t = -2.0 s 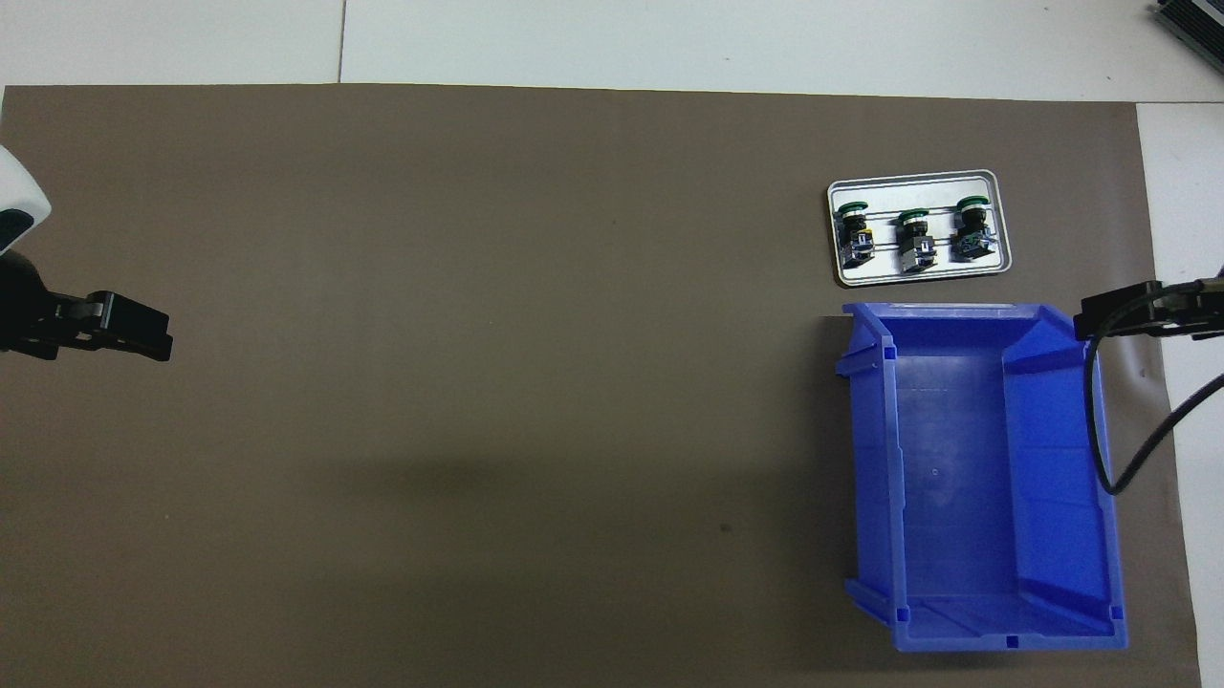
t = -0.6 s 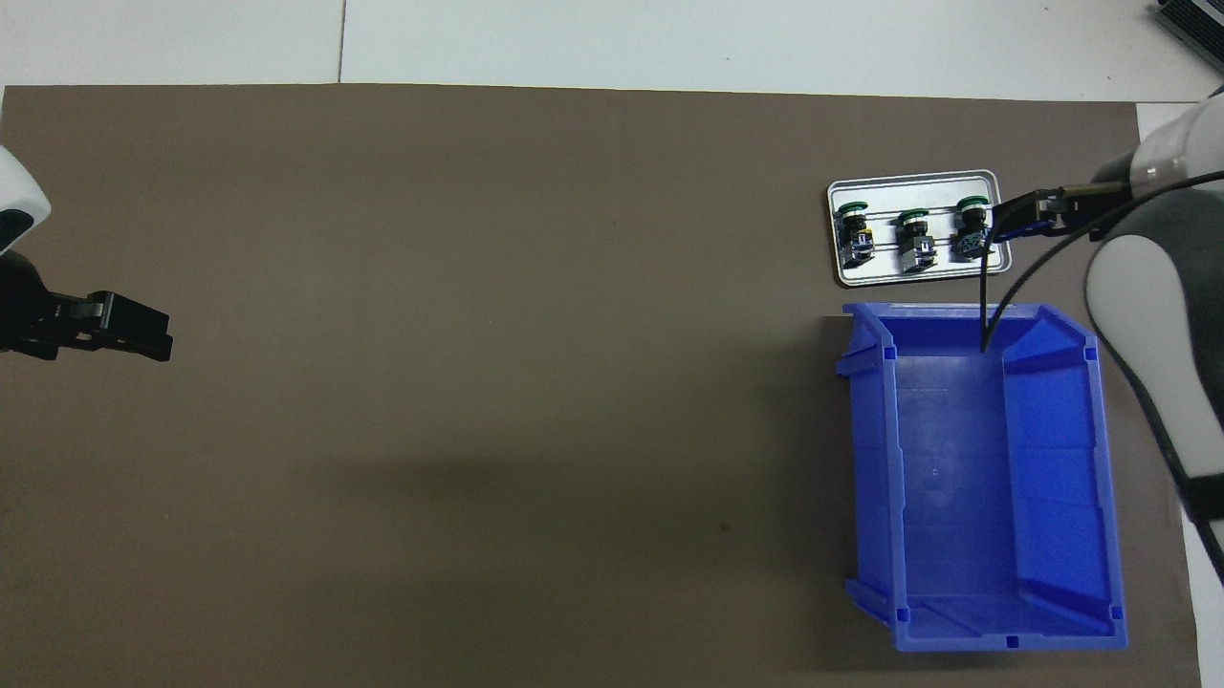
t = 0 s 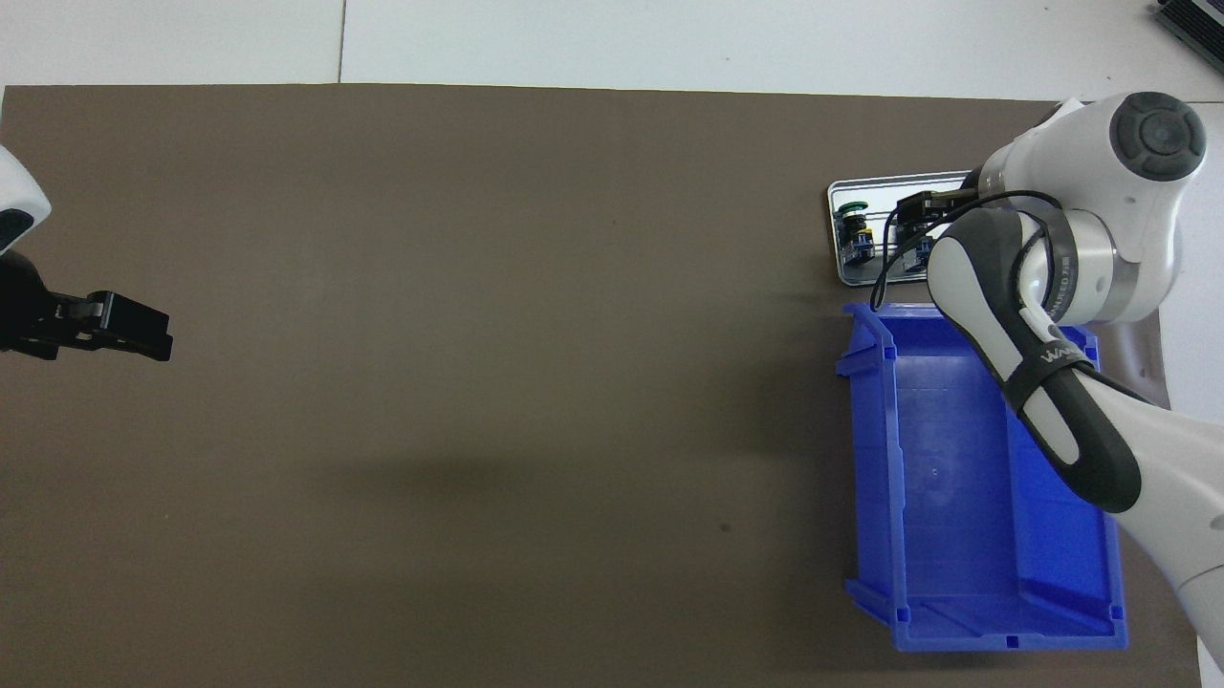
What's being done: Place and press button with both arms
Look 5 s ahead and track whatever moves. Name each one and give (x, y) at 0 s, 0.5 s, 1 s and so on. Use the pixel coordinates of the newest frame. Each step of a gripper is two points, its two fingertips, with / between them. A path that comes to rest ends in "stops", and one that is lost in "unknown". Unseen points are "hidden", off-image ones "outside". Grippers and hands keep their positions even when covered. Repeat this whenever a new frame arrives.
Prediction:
green push button: (916, 239) (916, 239) (916, 239) (929, 226) (917, 185) (743, 212) hidden hidden hidden (496, 350) (493, 354)
robot's right gripper: (979, 214)/(909, 217) (954, 233)/(889, 234) (942, 237)/(890, 240) (933, 223)/(910, 222) (944, 179)/(922, 165) (752, 210)/(740, 186) (580, 311)/(573, 287) (523, 341)/(519, 318) (521, 339)/(518, 315) (507, 363)/(504, 341) (504, 362)/(500, 332)

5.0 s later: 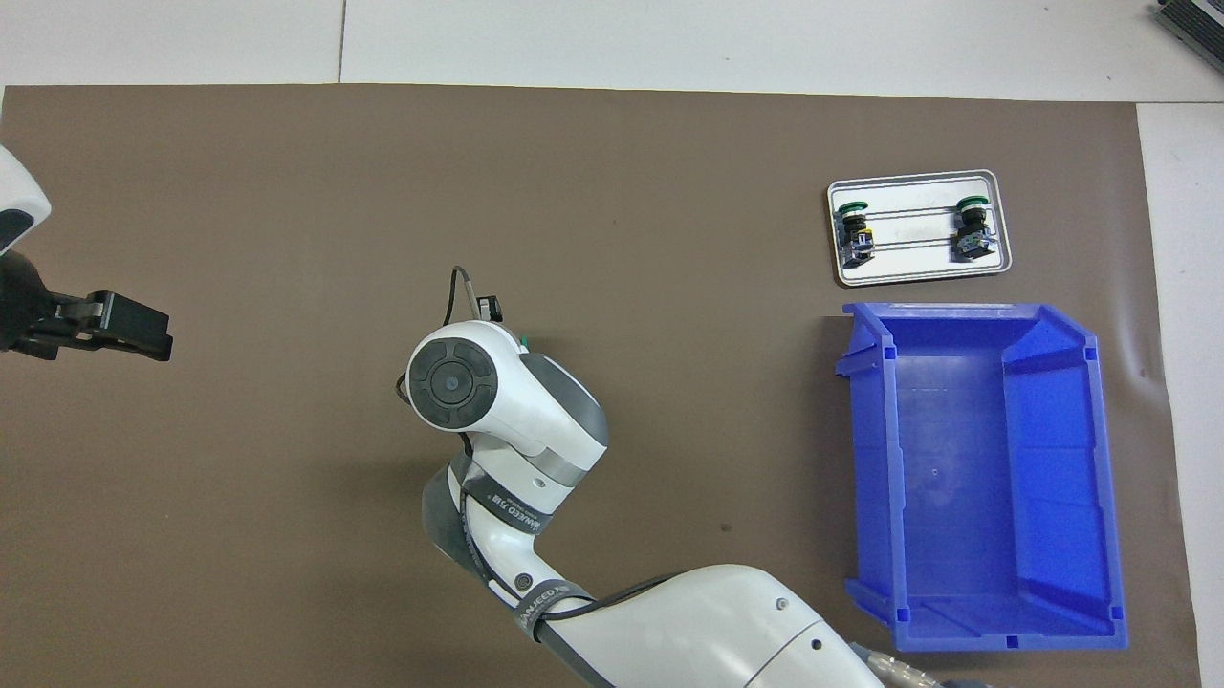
robot's left gripper: (157, 347)/(49, 347) (157, 347)/(49, 347) (158, 347)/(50, 347) (300, 303)/(206, 287) (418, 322)/(353, 271) (497, 373)/(457, 308) (529, 402)/(504, 341) (518, 385)/(498, 326) (508, 377)/(488, 319) (515, 374)/(496, 318) (516, 363)/(504, 328)
robot's right gripper: (503, 361)/(500, 334) (539, 326)/(523, 255) (718, 269)/(679, 199) (943, 224)/(869, 186) (1108, 246)/(1010, 227) (1210, 311)/(1094, 293) (1195, 319)/(1081, 320) (1173, 326)/(1064, 326) (1182, 331)/(1073, 330) (1198, 334)/(1089, 330) (1187, 333)/(1078, 331)

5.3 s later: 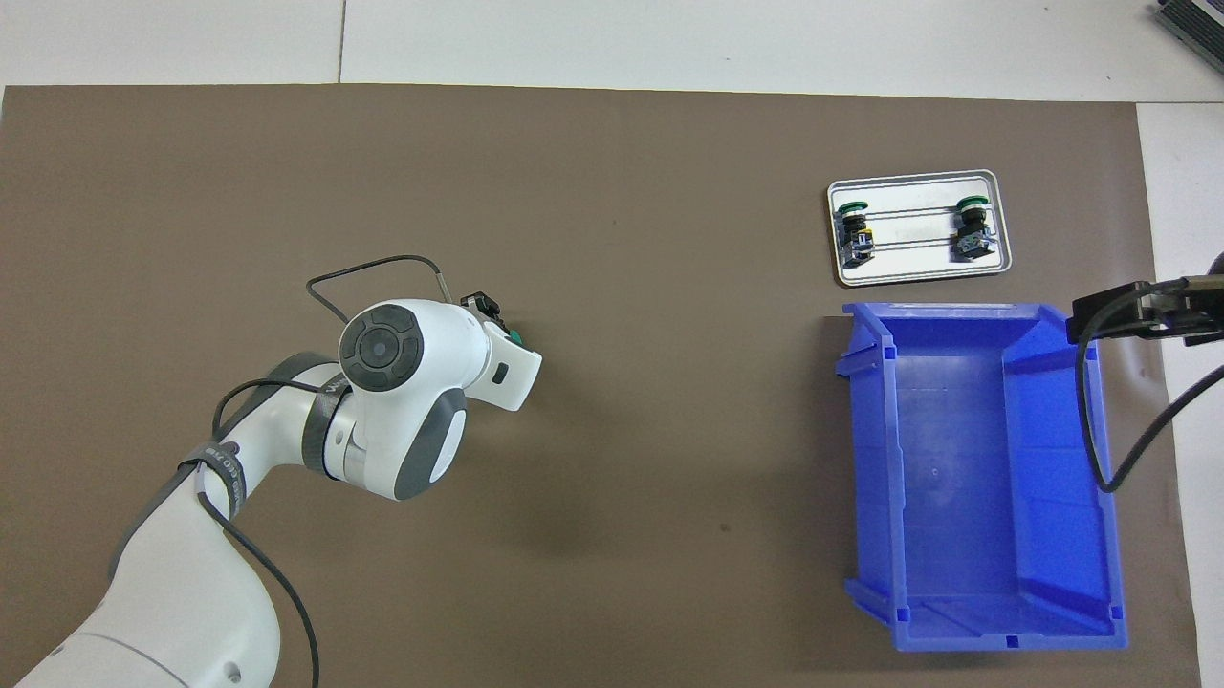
green push button: (493, 352) (484, 344) (477, 334) (463, 324) (442, 315) (444, 315) (466, 344) (492, 379) (499, 398) stops
robot's left gripper: (514, 355)/(507, 334) (505, 340)/(502, 335) (500, 329)/(497, 323) (486, 319)/(483, 314) (458, 311)/(455, 306) (470, 307)/(467, 301) (500, 334)/(498, 328) (524, 370)/(522, 364) (529, 388)/(527, 382) (529, 391)/(526, 383) (531, 406)/(522, 377)

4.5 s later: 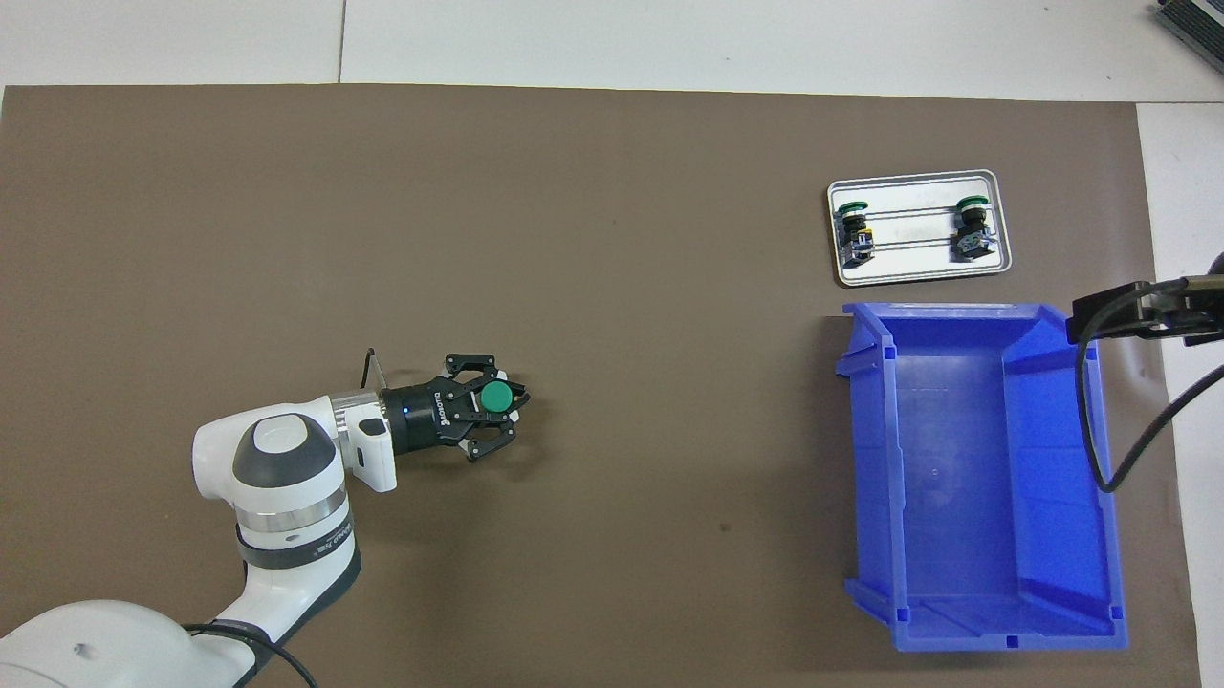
robot's left gripper: (529, 392)/(526, 383) (531, 406)/(521, 377) (529, 415)/(515, 370) (524, 429)/(505, 372) (524, 430)/(505, 372) (493, 404)/(470, 349) (469, 331)/(440, 287) (437, 194)/(404, 175) (407, 190)/(351, 189) (469, 299)/(394, 293) (491, 388)/(475, 388)

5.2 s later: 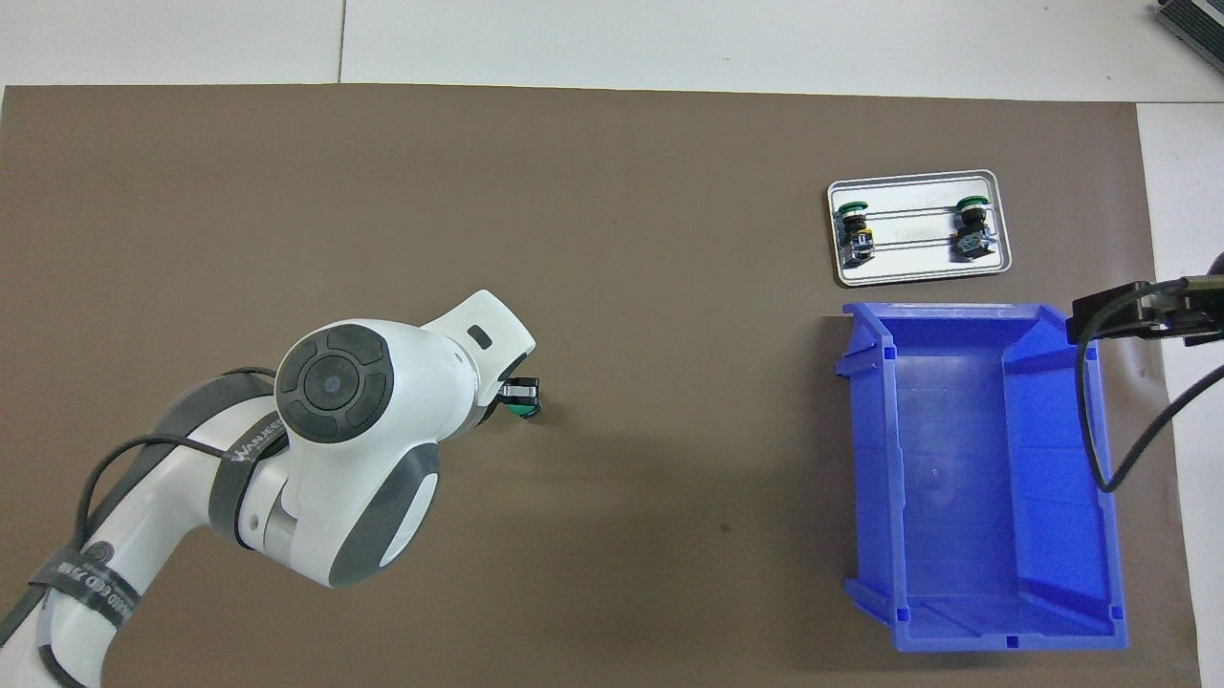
robot's left gripper: (500, 387)/(496, 387) (501, 377)/(500, 377) (519, 384)/(518, 384) (519, 392)/(518, 392) (519, 393)/(518, 393) (518, 390)/(518, 390) (460, 326)/(451, 327) (251, 295)/(231, 296) (192, 291)/(150, 291) (216, 278)/(115, 277) (240, 293)/(145, 285)
robot's right gripper: (1187, 333)/(1078, 331) (1187, 333)/(1078, 331) (1187, 333)/(1078, 331) (1187, 333)/(1078, 331) (1187, 333)/(1078, 331) (1187, 333)/(1078, 331) (1187, 333)/(1078, 331) (1187, 333)/(1078, 331) (1079, 327)/(974, 331) (718, 372)/(632, 385) (564, 395)/(491, 420)

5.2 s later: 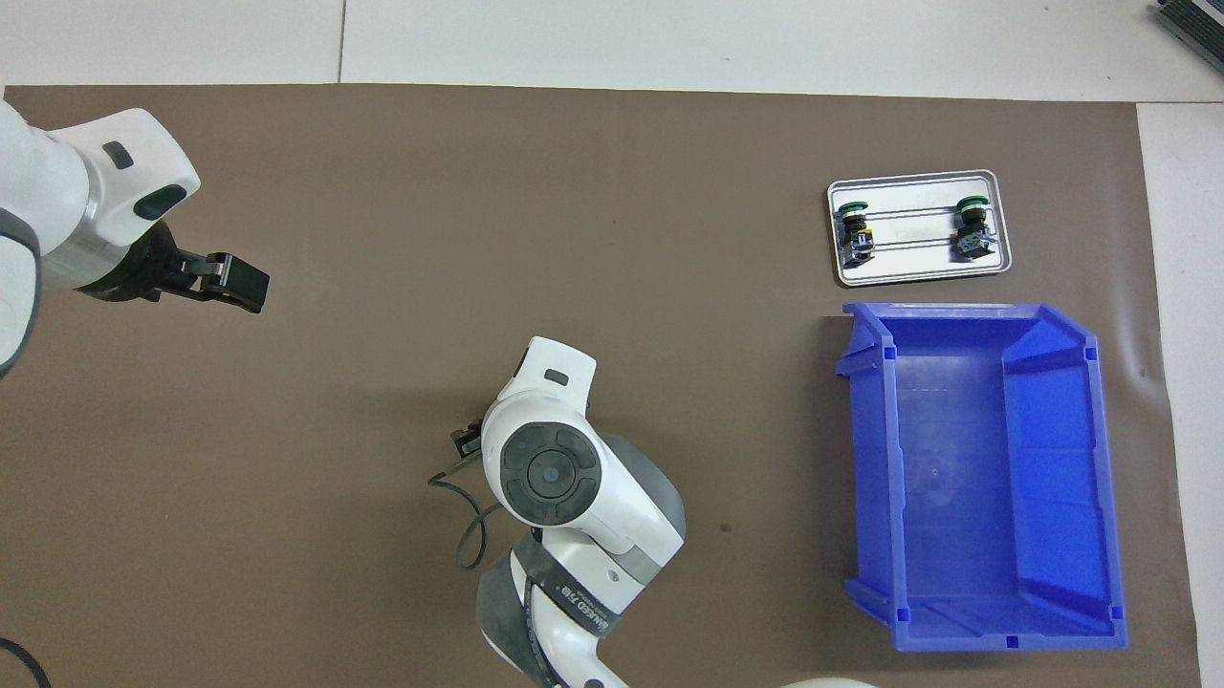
green push button: hidden hidden hidden hidden (831, 248) (984, 285) (982, 348) (961, 366) (940, 383) (930, 392) (930, 392)
robot's left gripper: (251, 299)/(155, 289) (196, 295)/(98, 293) (191, 294)/(93, 292) (190, 293)/(92, 292) (190, 293)/(91, 292) (190, 293)/(92, 292) (186, 284)/(85, 282) (174, 298)/(69, 295) (154, 309)/(45, 307) (143, 310)/(34, 310) (143, 310)/(34, 310)
robot's right gripper: (553, 393)/(486, 422) (555, 378)/(497, 411) (544, 389)/(517, 404) (591, 329)/(566, 338) (824, 230)/(794, 234) (1028, 291)/(1001, 297) (973, 365)/(948, 370) (958, 394)/(933, 400) (990, 376)/(926, 388) (1079, 308)/(1001, 314) outside/(1148, 293)

